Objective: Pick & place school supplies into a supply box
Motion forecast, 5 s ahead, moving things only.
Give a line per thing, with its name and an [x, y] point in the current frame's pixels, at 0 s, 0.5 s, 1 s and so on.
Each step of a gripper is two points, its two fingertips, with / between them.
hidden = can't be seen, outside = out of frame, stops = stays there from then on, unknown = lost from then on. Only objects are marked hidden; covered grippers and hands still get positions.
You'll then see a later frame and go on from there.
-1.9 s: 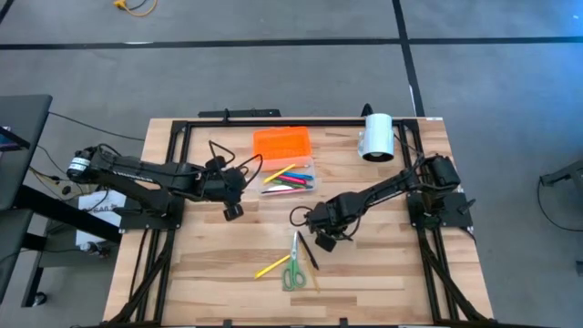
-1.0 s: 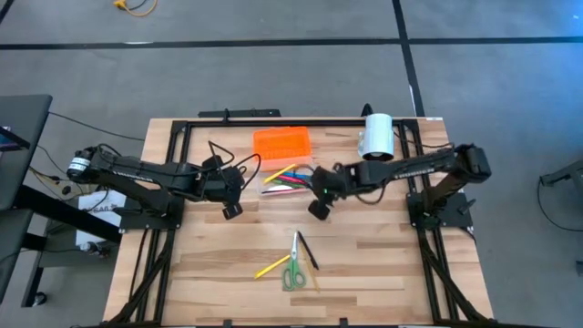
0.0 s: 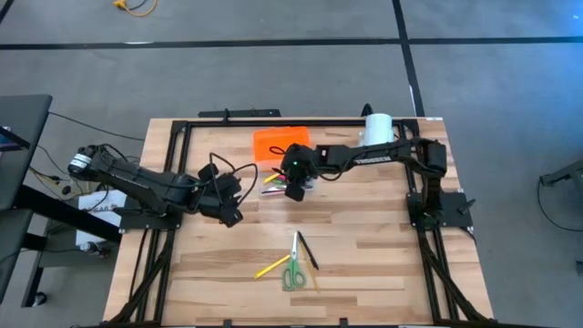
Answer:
black pen: [291, 178] [283, 189] stops
robot's left gripper: [236, 187]/[241, 195] [237, 188]/[242, 196] [256, 208]/[259, 217] [277, 246]/[279, 255] [275, 254]/[277, 263] [275, 261]/[277, 270] [268, 260]/[271, 269] [264, 257]/[265, 260] stops
robot's right gripper: [287, 178]/[287, 176] [288, 181]/[291, 174] [301, 192]/[302, 184] [330, 214]/[330, 207] [352, 226]/[353, 218] stops

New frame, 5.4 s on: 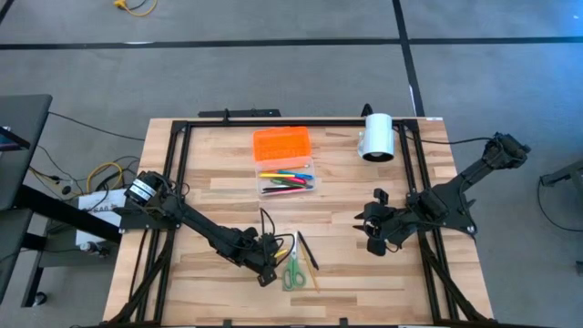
yellow mechanical pencil: [271, 260] [276, 248] [289, 219] [291, 188] [288, 168] [283, 167] stops
robot's left gripper: [267, 255]/[268, 256] [274, 246]/[274, 247] [286, 223]/[286, 224] [289, 180]/[289, 181] [287, 165]/[288, 166] [282, 161]/[283, 167] [287, 175]/[287, 182] [287, 184]/[286, 192] [263, 191]/[264, 198] [246, 197]/[247, 204] [241, 199]/[242, 206]
robot's right gripper: [354, 227]/[355, 219] [353, 225]/[354, 218] [353, 225]/[354, 218] [352, 225]/[354, 218] [352, 225]/[354, 218] [351, 222]/[354, 216] [336, 230]/[339, 224] [322, 245]/[324, 239] [313, 240]/[315, 234] [301, 240]/[303, 234] [293, 254]/[296, 248]

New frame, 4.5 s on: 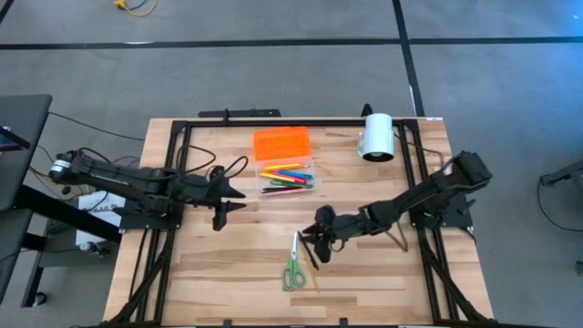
robot's right gripper: [301, 240]/[303, 234] [293, 254]/[296, 248] [304, 255]/[308, 250] [308, 252]/[312, 247] [307, 249]/[311, 244] [307, 248]/[311, 243] [305, 254]/[309, 249] [309, 251]/[314, 246] [312, 249]/[316, 244] [316, 252]/[320, 247] [318, 257]/[322, 252]

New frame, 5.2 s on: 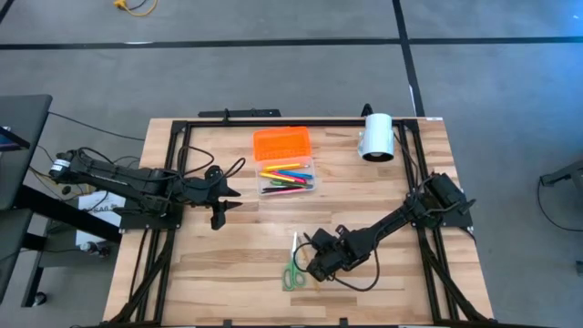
black pen: [317, 250] [318, 247] [316, 246] [314, 246] [314, 246] [314, 246] [312, 233] [307, 208] [298, 185] [291, 167] [291, 174]
robot's left gripper: [241, 196]/[242, 203] [241, 196]/[242, 203] [241, 194]/[242, 202] [241, 194]/[242, 201] [241, 194]/[242, 201] [241, 192]/[242, 200] [241, 191]/[242, 198] [241, 190]/[242, 198] [241, 189]/[243, 196] [243, 185]/[246, 191] [250, 190]/[253, 197]
robot's right gripper: [319, 257]/[323, 252] [323, 250]/[325, 249] [325, 254]/[326, 252] [325, 252]/[325, 252] [323, 251]/[324, 250] [322, 251]/[323, 249] [321, 240]/[321, 239] [313, 215]/[313, 215] [298, 179]/[299, 178] [292, 170]/[293, 168] [292, 173]/[294, 167]

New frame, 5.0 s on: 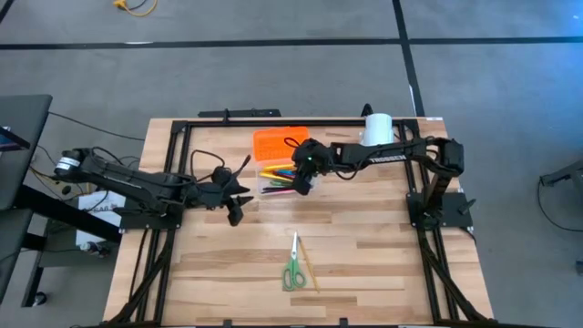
green-handled scissors: [293, 266] [293, 266] [293, 266] [287, 265] [279, 263] [271, 261] [264, 257] [257, 254] stops
robot's left gripper: [250, 190]/[253, 197] [270, 213]/[272, 219] [292, 249]/[294, 254] [296, 274]/[298, 278] [285, 281]/[287, 284] [268, 274]/[270, 277] [266, 267]/[266, 270] [249, 263]/[249, 267] [257, 266]/[258, 270] [261, 260]/[261, 265] [267, 262]/[265, 266]
robot's right gripper: [292, 173]/[294, 167] [308, 194]/[309, 187] [333, 208]/[333, 201] [346, 211]/[347, 204] [351, 212]/[352, 205] [351, 212]/[351, 205] [350, 212]/[351, 205] [350, 214]/[351, 207] [348, 213]/[349, 206] stops

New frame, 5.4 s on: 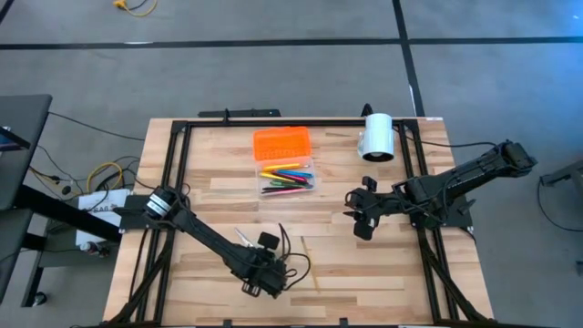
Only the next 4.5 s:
robot's left gripper: [268, 260]/[266, 265] [269, 255]/[265, 264] [265, 258]/[262, 265] [266, 254]/[265, 260] [267, 254]/[266, 260] [267, 254]/[266, 260] [270, 252]/[269, 258] [274, 248]/[273, 254] [274, 248]/[274, 249] [276, 243]/[275, 248]

